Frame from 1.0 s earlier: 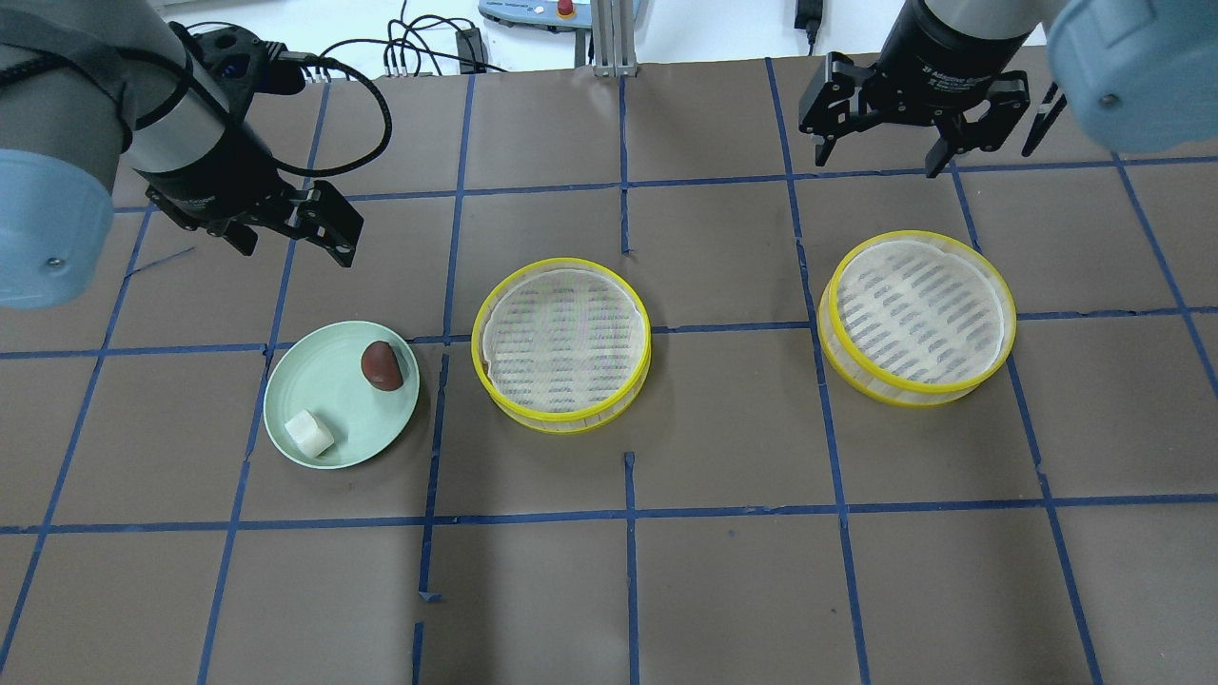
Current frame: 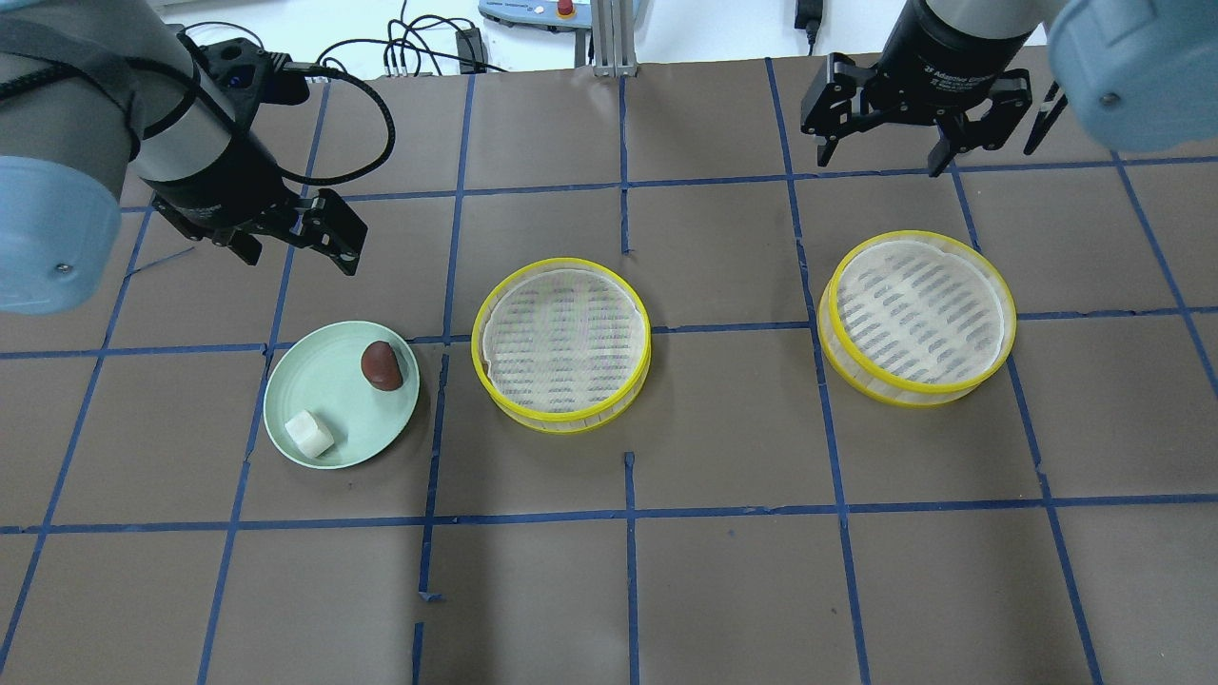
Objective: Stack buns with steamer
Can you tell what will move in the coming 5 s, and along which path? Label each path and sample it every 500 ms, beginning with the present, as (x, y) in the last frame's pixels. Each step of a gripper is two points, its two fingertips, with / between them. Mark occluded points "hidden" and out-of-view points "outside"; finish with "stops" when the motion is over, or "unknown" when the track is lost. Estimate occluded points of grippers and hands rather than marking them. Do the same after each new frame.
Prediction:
white bun: (308, 434) (308, 434) (308, 434) (308, 434) (308, 434) (308, 432) (311, 402) (346, 339) (461, 316) (533, 314) (549, 297)
yellow-rimmed steamer basket: (917, 316) (917, 316) (917, 316) (917, 316) (917, 316) (917, 316) (917, 316) (917, 316) (916, 316) (921, 305) (884, 271)
robot's left gripper: (263, 259)/(353, 267) (283, 296)/(370, 299) (285, 335)/(365, 336) (255, 387)/(327, 386) (262, 408)/(326, 407) (294, 429)/(321, 428) (299, 392)/(302, 392) (335, 317)/(339, 317) (468, 298)/(472, 297) (531, 303)/(539, 302) (504, 297)/(561, 287)
robot's right gripper: (823, 157)/(924, 168) (822, 164)/(923, 174) (842, 179)/(941, 188) (958, 178)/(1058, 177) (1026, 190)/(1121, 183) (979, 223)/(1059, 217) (957, 276)/(1025, 271) (968, 302)/(1029, 296) (986, 304)/(1004, 302) (1004, 281)/(1011, 281) (967, 260)/(973, 260)

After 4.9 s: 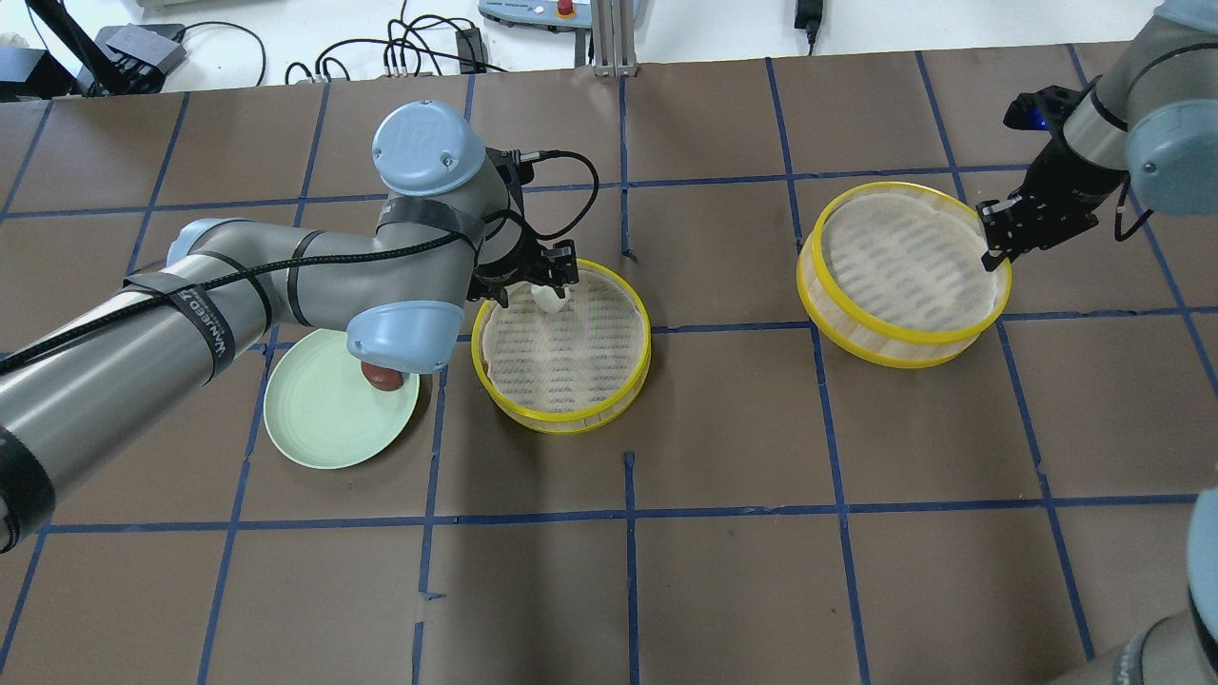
brown bun: (383, 365) (383, 365) (383, 365) (382, 365) (380, 366) (377, 367) (369, 353) (353, 337) (401, 314) (484, 289) (538, 273)
yellow-rimmed steamer basket: (904, 272) (745, 265) (643, 287) (565, 309) (560, 312) (556, 316) stops
robot's left gripper: (507, 299)/(561, 289) (431, 288)/(496, 284) (332, 328)/(397, 333) (325, 354)/(384, 357) (337, 357)/(386, 358) (358, 363)/(374, 363) (364, 350)/(365, 350) (341, 323)/(342, 323) (338, 292)/(339, 292) (457, 275)/(458, 275) (534, 268)/(539, 267)
robot's right gripper: (976, 262)/(983, 262) (841, 261)/(848, 261) (709, 295)/(716, 296) (644, 323)/(651, 324) (643, 321)/(650, 321) (644, 320)/(650, 321) (644, 323)/(650, 323) (641, 326)/(652, 327) (628, 301)/(683, 306) (705, 228)/(797, 235) (816, 210)/(916, 208)

